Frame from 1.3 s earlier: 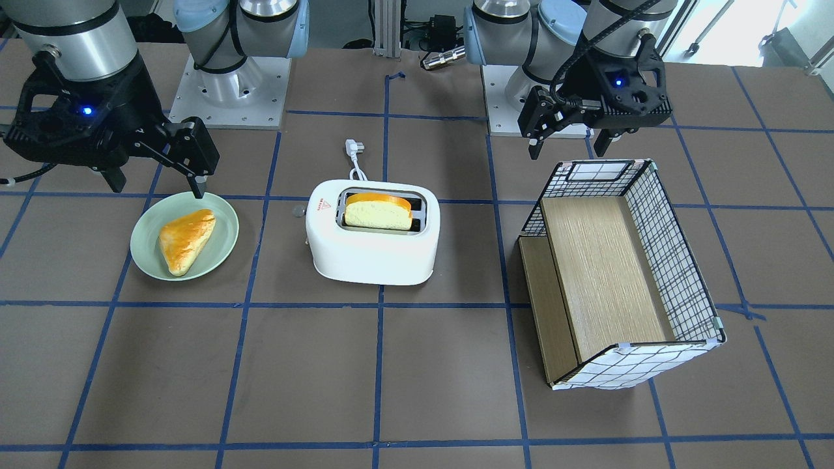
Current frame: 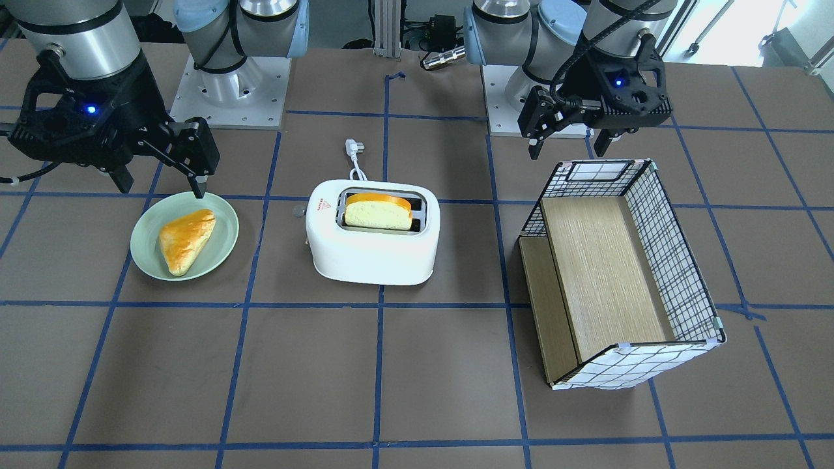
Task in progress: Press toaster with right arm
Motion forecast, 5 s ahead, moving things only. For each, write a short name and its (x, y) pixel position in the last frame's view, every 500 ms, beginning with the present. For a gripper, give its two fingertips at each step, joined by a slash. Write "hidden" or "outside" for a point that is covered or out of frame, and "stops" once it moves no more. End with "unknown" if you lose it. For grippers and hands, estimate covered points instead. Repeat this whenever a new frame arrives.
robot's right gripper: (201, 195)/(133, 190) (223, 181)/(192, 180) (245, 180)/(244, 180) (275, 196)/(275, 196) (291, 207)/(291, 207) (295, 216)/(295, 216) (297, 224)/(297, 224) (299, 228)/(299, 228) (295, 230)/(295, 230) (276, 222)/(276, 222) (222, 196)/(221, 196)

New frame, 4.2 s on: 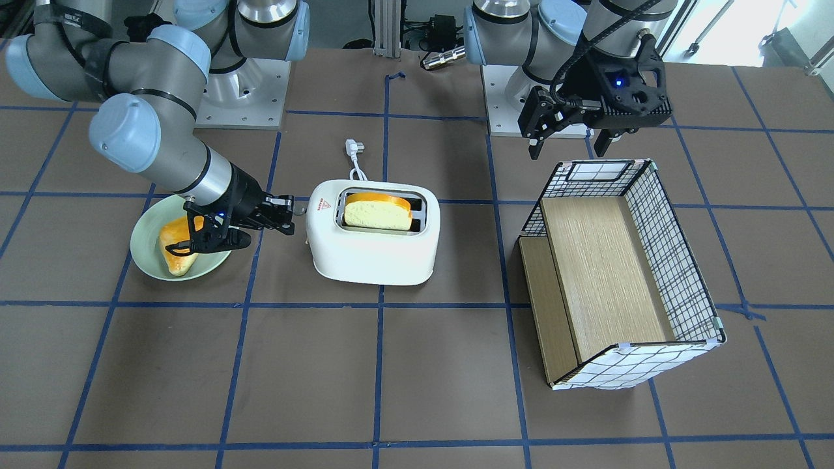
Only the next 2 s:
robot's right gripper: (290, 229)/(289, 229) (256, 213)/(256, 213) (189, 184)/(187, 184) (159, 194)/(123, 191) (175, 204)/(98, 200)

